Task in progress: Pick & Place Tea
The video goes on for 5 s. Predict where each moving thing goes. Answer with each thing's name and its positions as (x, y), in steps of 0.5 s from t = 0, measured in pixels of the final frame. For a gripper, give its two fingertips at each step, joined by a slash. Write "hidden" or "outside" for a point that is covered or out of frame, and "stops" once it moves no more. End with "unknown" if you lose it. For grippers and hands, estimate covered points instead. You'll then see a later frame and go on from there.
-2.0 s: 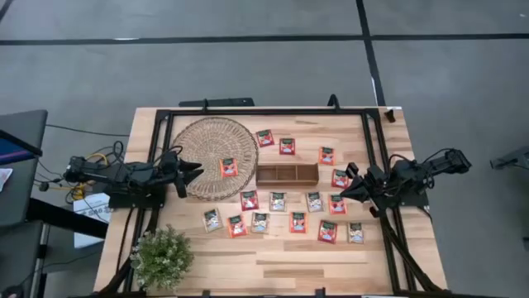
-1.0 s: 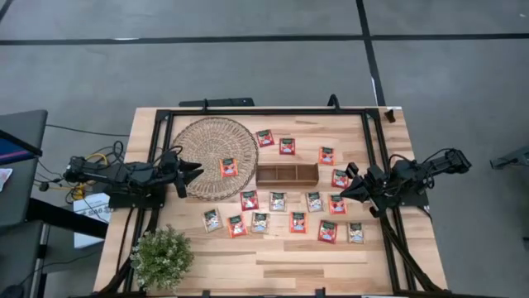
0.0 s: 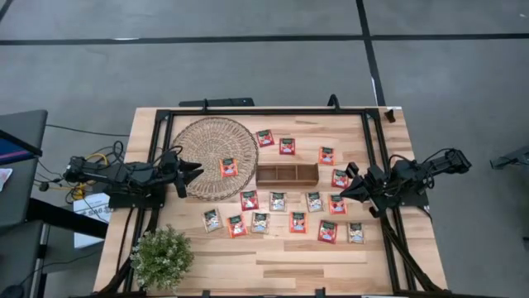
robot's right gripper: (340, 195)/(340, 195) (341, 181)/(341, 181) (350, 144)/(350, 144) (340, 141)/(340, 141) (330, 139)/(331, 139) (326, 147)/(329, 140) (326, 153)/(330, 146) (326, 150)/(329, 144) (325, 148)/(329, 141) (329, 152)/(333, 145) (330, 152)/(333, 148)

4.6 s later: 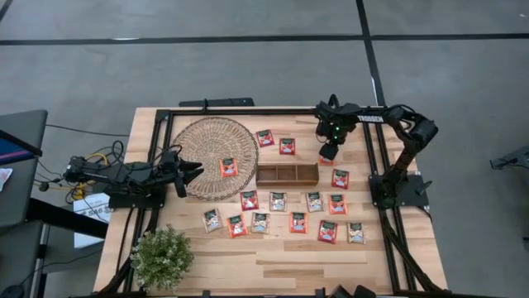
orange tea bag: (326, 156) (327, 155) (327, 153) (325, 152) (322, 149) (315, 149) (304, 159) (301, 167) (304, 168) stops
robot's right gripper: (329, 153)/(333, 146) (331, 152)/(333, 148) (332, 150)/(332, 149) (329, 144)/(329, 144) (330, 143)/(330, 143) (322, 141)/(322, 141) (310, 161)/(310, 161) (307, 165)/(307, 165) (310, 165)/(310, 165) (309, 160)/(309, 160) (307, 159)/(307, 159)

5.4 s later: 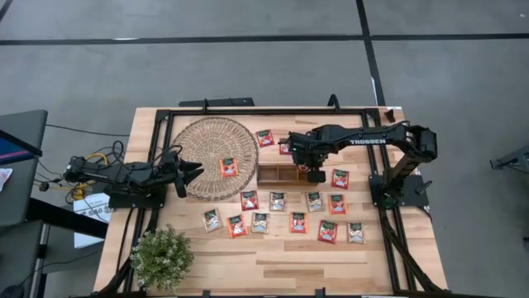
robot's right gripper: (310, 162)/(310, 162) (310, 162)/(310, 162) (308, 163)/(308, 160) (328, 172)/(327, 168) (338, 195)/(337, 191) (339, 197)/(339, 193) (332, 198)/(332, 194) (341, 199)/(341, 194) stops

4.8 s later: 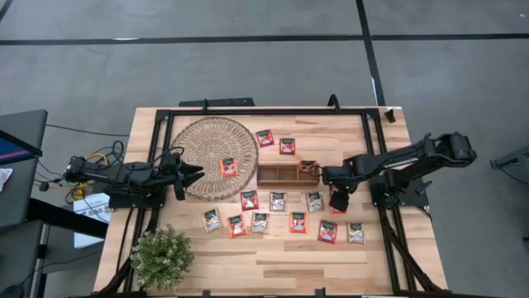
orange tea bag: (337, 204) (337, 203) (336, 203) (336, 201) (333, 193) (322, 182) (312, 169) (308, 165) (305, 167) stops
robot's right gripper: (337, 199)/(340, 191) (338, 197)/(340, 192) (338, 197)/(338, 196) (342, 198)/(342, 198) (339, 192)/(339, 192) (325, 174)/(325, 174) (315, 163)/(315, 163) stops

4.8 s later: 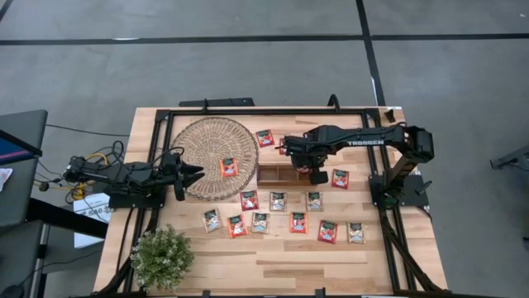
robot's right gripper: (311, 162)/(311, 162) (311, 164)/(311, 164) (311, 165)/(310, 165) (312, 169)/(311, 164) (307, 200)/(305, 194) (301, 213)/(299, 206) (300, 215)/(300, 209) (298, 217)/(297, 211) stops

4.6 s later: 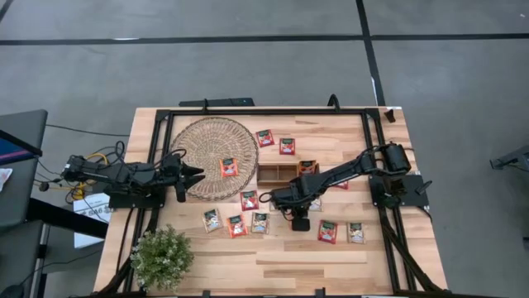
orange tea bag: (299, 220) (300, 220) (300, 219) (311, 204) (312, 179) (311, 175) (310, 175) (309, 171) stops
robot's right gripper: (298, 216)/(298, 214) (297, 213)/(297, 213) (298, 216)/(298, 216) (312, 192)/(312, 192) (312, 166)/(312, 166) (309, 165)/(309, 165) (308, 167)/(308, 167) (308, 162)/(308, 162) (305, 160)/(305, 160) (306, 165)/(306, 165) (305, 166)/(305, 166)

